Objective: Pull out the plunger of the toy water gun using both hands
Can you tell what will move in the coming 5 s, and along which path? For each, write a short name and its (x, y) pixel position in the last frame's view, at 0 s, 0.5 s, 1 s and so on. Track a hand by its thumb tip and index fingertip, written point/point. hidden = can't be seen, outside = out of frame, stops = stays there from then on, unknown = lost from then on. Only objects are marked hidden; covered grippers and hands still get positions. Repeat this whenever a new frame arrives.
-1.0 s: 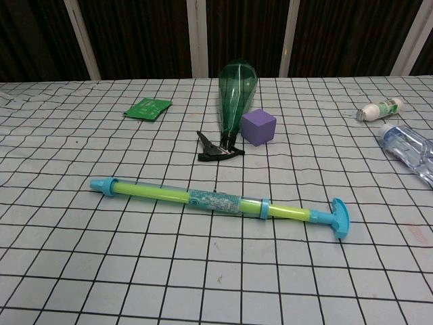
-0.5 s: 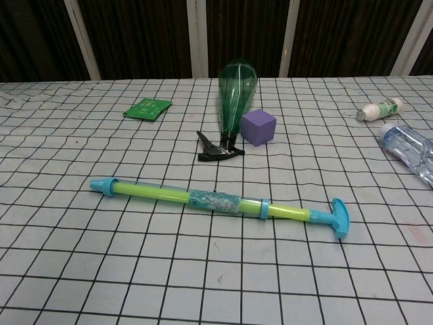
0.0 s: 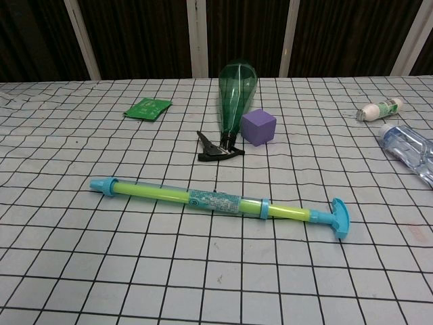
blue and green toy water gun: (221, 202) (221, 202) (221, 202) (221, 202) (221, 202) (222, 203) (225, 202) (227, 204) (233, 201) stops
left robot hand: outside outside outside outside outside outside outside outside (64, 182)/(90, 150) (104, 201)/(121, 177) (119, 198)/(132, 183)
right robot hand: outside outside (407, 214)/(383, 181) (345, 222)/(331, 197) (311, 224)/(304, 205) (310, 224)/(307, 207) (316, 222)/(317, 208) (319, 223)/(319, 208) (325, 217)/(325, 202) (325, 221)/(325, 206) (325, 221)/(325, 207)

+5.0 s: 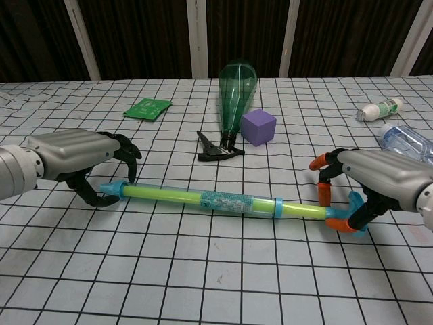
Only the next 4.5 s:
blue and green toy water gun: (234, 203) (234, 203) (227, 193) (214, 184) (208, 176) (208, 172) (212, 169) (217, 169) (227, 194) (229, 194)
left robot hand: (119, 198)/(132, 183) (123, 198)/(129, 184) (110, 193)/(117, 179) (74, 191)/(81, 176) (42, 187)/(51, 171) (30, 187)/(40, 172) (25, 185)/(34, 171) (26, 185)/(35, 171) (16, 205)/(61, 142) (0, 196)/(39, 118)
right robot hand: (325, 221)/(325, 207) (325, 221)/(326, 206) (330, 209)/(331, 195) (352, 194)/(354, 180) (373, 183)/(376, 170) (388, 175)/(390, 161) (403, 172)/(405, 158) (411, 172)/(414, 158) (424, 181)/(394, 120) (432, 176)/(411, 111)

